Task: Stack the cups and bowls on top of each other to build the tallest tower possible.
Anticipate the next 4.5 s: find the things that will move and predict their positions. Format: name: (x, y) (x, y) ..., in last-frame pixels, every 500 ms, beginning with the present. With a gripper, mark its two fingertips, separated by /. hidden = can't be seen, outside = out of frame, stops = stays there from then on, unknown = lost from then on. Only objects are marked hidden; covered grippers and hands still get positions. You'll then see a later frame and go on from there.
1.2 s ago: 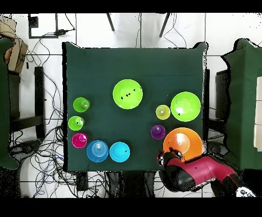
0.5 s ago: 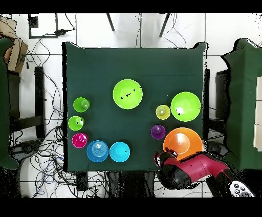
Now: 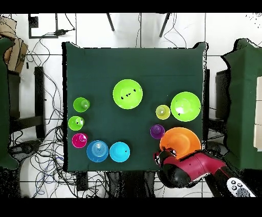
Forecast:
orange bowl: (180, 145) (183, 145) (186, 144) (185, 146) (183, 149) (184, 151) (181, 149) (157, 135) (133, 115) (120, 103)
gripper: (161, 148)/(162, 148) (165, 148)/(165, 148) (169, 149)/(169, 149) (171, 150)/(171, 150) (171, 152)/(171, 152) (173, 154)/(173, 154) (166, 150)/(166, 150) (140, 138)/(140, 138) (116, 121)/(116, 121) (101, 109)/(101, 109)

